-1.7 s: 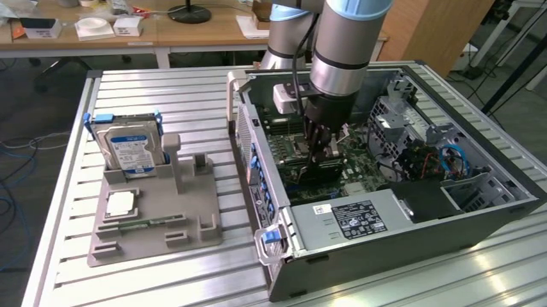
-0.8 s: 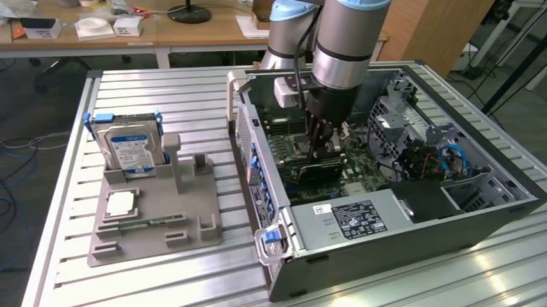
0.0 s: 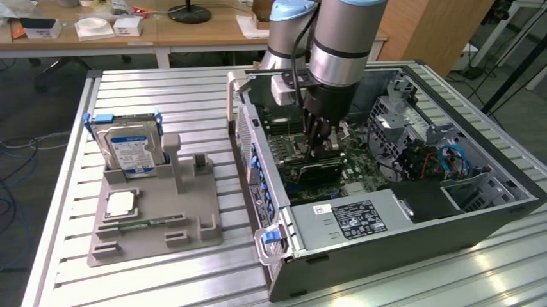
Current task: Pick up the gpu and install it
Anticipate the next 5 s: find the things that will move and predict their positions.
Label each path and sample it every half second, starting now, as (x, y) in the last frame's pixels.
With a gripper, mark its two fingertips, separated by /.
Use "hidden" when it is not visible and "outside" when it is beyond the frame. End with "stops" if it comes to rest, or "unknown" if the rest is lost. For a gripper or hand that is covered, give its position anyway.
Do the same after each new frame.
gripper: (310, 162)/(310, 162) (307, 162)/(307, 162) (303, 162)/(303, 163) (296, 163)/(296, 163) (292, 163)/(293, 164) (292, 163)/(292, 164) (290, 163)/(290, 163) (288, 162)/(288, 162) (283, 163)/(284, 163) stops

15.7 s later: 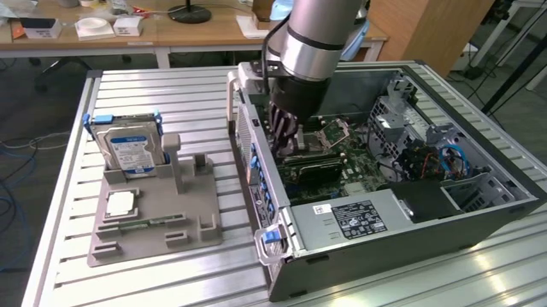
gripper: (276, 165)/(276, 165) (280, 164)/(280, 164) (285, 164)/(285, 164) (289, 164)/(289, 164) (294, 164)/(294, 164) (299, 164)/(299, 164) (302, 163)/(302, 163) (305, 163)/(305, 164) (307, 163)/(307, 163) (312, 163)/(312, 163) (316, 165)/(316, 165)

